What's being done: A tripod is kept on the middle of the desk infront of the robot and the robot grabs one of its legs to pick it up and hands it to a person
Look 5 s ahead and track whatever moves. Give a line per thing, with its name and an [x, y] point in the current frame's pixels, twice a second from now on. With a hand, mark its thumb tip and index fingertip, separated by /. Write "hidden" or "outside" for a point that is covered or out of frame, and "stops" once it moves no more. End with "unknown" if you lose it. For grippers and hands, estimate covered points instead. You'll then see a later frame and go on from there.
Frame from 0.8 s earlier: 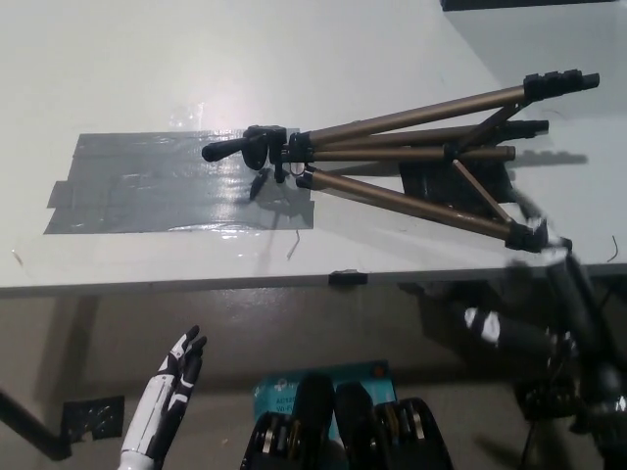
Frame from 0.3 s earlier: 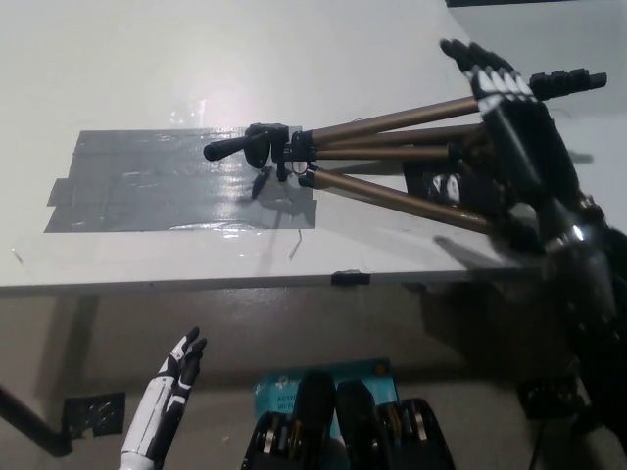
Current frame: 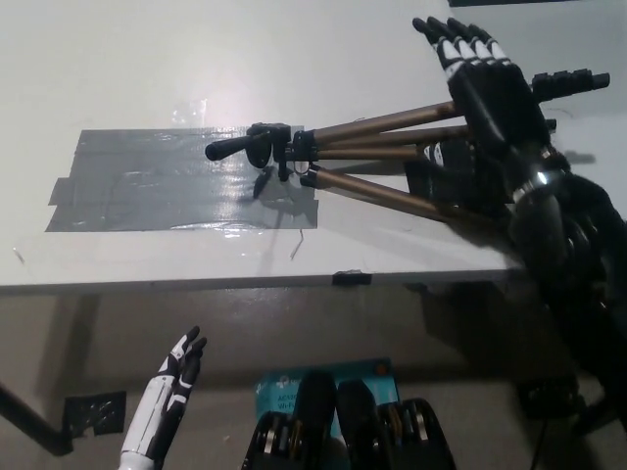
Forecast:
bronze and black tripod: [410, 155] [410, 155] [410, 155] [413, 157] [397, 145] [382, 129] [365, 90] [337, 39] [336, 24] [309, 2] hidden
left robot hand: [204, 340]/[196, 328] [206, 337]/[199, 325] [206, 333]/[199, 321] [206, 334]/[199, 322] [207, 328]/[200, 316] [209, 323]/[202, 310] [213, 315]/[205, 303] [212, 308]/[205, 296] [212, 308]/[204, 295] [213, 310]/[205, 298] [213, 312]/[206, 300]
right robot hand: [421, 152]/[416, 23] [434, 131]/[413, 14] [445, 138]/[423, 30] [449, 129]/[429, 70] [435, 117]/[413, 46] [423, 100]/[400, 21] [416, 70]/[400, 0] outside outside [381, 61]/[392, 0] [434, 129]/[449, 14]
human hand: outside outside outside outside outside outside [381, 42]/[405, 45] [345, 8]/[377, 12] outside outside outside

